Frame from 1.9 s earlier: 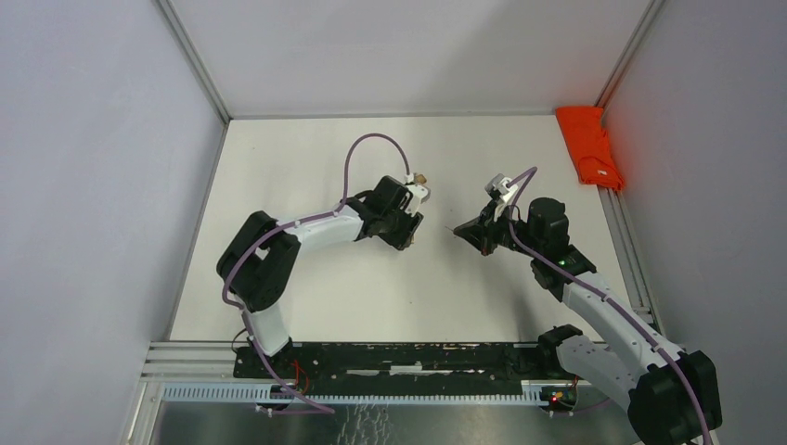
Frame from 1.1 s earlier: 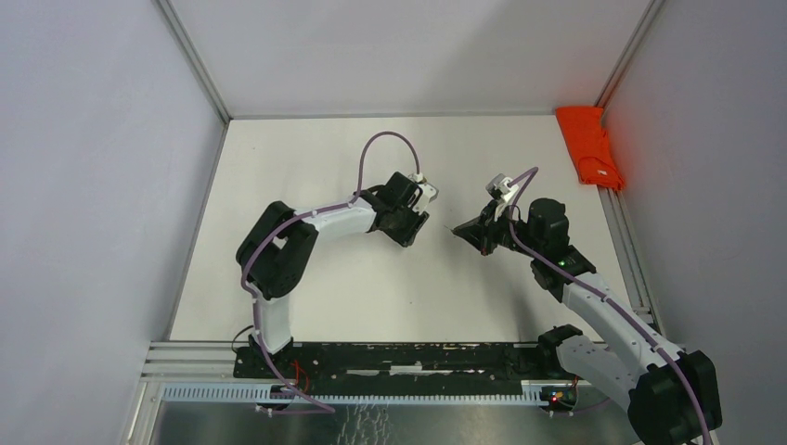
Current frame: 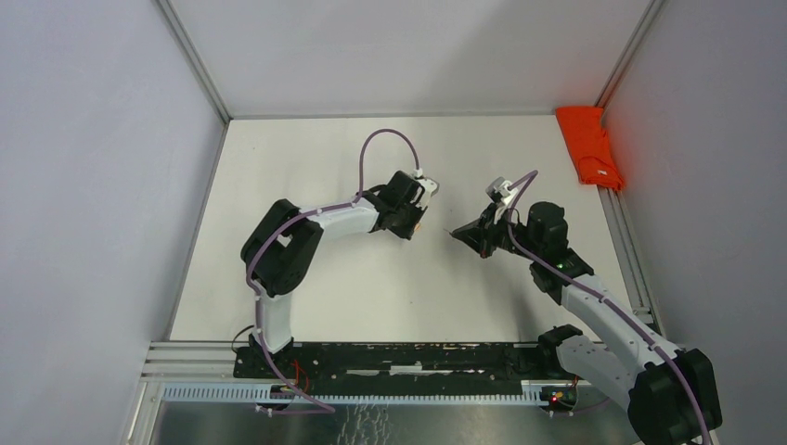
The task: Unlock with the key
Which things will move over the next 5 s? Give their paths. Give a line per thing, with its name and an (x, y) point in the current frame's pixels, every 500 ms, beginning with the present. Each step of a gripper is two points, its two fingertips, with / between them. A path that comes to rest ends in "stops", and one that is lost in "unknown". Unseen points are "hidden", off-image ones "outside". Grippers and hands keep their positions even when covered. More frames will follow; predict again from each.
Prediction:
small brass padlock: (414, 227) (411, 236) (408, 260) (408, 271) (407, 274) (406, 275) (406, 275) (406, 275) (404, 281) (412, 254) hidden
small silver key: (449, 232) (447, 240) (444, 246) (449, 247) (457, 244) (459, 242) (459, 241) (458, 239) (459, 241) (461, 243) hidden
robot's left gripper: (411, 233)/(411, 233) (410, 234)/(410, 234) (410, 257)/(410, 257) (414, 241)/(414, 241) (391, 265)/(405, 274) (403, 268)/(417, 277) (406, 267)/(416, 274) (405, 268)/(416, 275) (405, 271)/(414, 278) (419, 235)/(427, 246) (415, 243)/(419, 257)
robot's right gripper: (453, 232)/(453, 232) (452, 240)/(452, 240) (447, 248)/(447, 248) (449, 247)/(449, 247) (461, 244)/(461, 244) (462, 243)/(462, 243) (462, 241)/(462, 241) (461, 239)/(461, 239) (461, 240)/(461, 240) (460, 245)/(460, 245) (447, 239)/(447, 239)

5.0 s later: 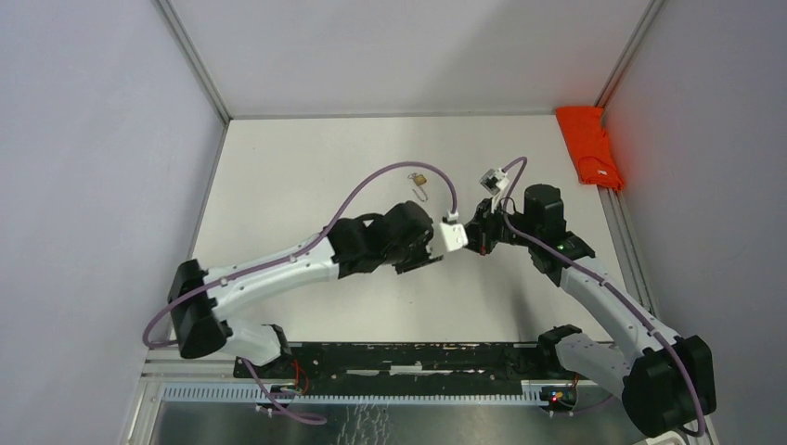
robot's left gripper: (415, 243)/(419, 256) (414, 259)/(416, 273) (408, 256)/(410, 271) (409, 257)/(410, 271) (409, 256)/(410, 271) (408, 256)/(410, 271) (408, 257)/(409, 272) (406, 260)/(407, 275) (405, 263)/(405, 278) (403, 259)/(404, 274) (405, 256)/(407, 271)
robot's right gripper: (448, 238)/(448, 238) (441, 248)/(441, 248) (437, 265)/(437, 265) (429, 268)/(429, 268) (425, 261)/(425, 261) (424, 261)/(424, 261) (423, 263)/(423, 263) (420, 266)/(420, 266) (417, 263)/(417, 263) (417, 262)/(417, 262) (419, 254)/(419, 254)

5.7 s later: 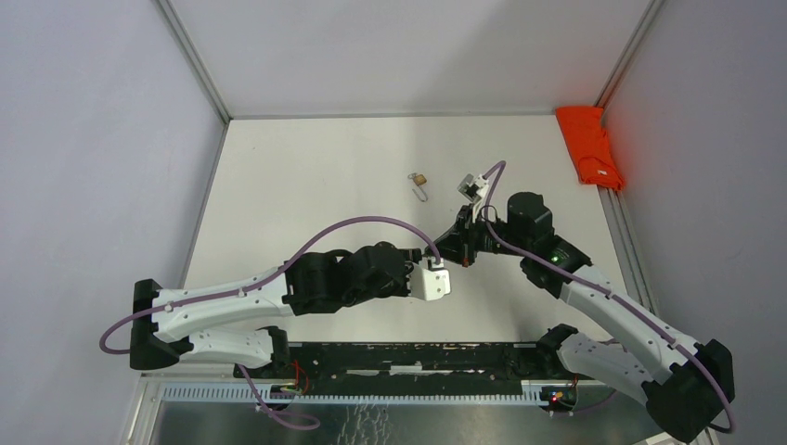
robot's left gripper: (407, 255)/(409, 270) (410, 254)/(412, 269) (410, 251)/(412, 266) (408, 249)/(411, 264) (408, 249)/(411, 264) (409, 250)/(412, 265) (409, 249)/(412, 264) (407, 249)/(410, 263) (406, 246)/(409, 261) (406, 245)/(410, 259) (403, 240)/(407, 254)

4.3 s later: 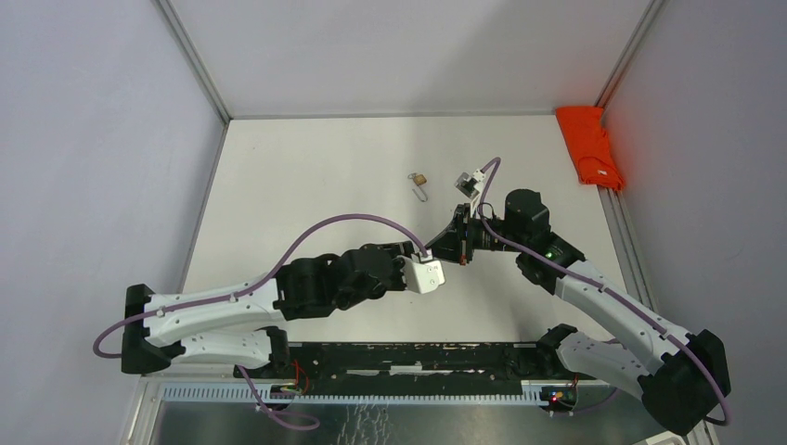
small silver key: hidden hidden (438, 235) (444, 232) (436, 240) (433, 238) (430, 237) (429, 237) (419, 237) hidden hidden
robot's left gripper: (405, 246)/(409, 260) (406, 243)/(410, 257) (390, 232)/(398, 245) (389, 221)/(399, 234) (386, 221)/(396, 233) (385, 221)/(396, 233) (383, 223)/(394, 235) (386, 225)/(396, 237) (392, 245)/(398, 260) (392, 264)/(394, 280) (396, 273)/(397, 289)
robot's right gripper: (420, 252)/(420, 252) (422, 247)/(422, 247) (439, 230)/(439, 230) (451, 256)/(451, 256) (451, 262)/(451, 262) (450, 260)/(450, 260) (447, 259)/(447, 259) (442, 255)/(442, 255) (421, 244)/(421, 244) (423, 266)/(423, 266) (416, 283)/(416, 283)

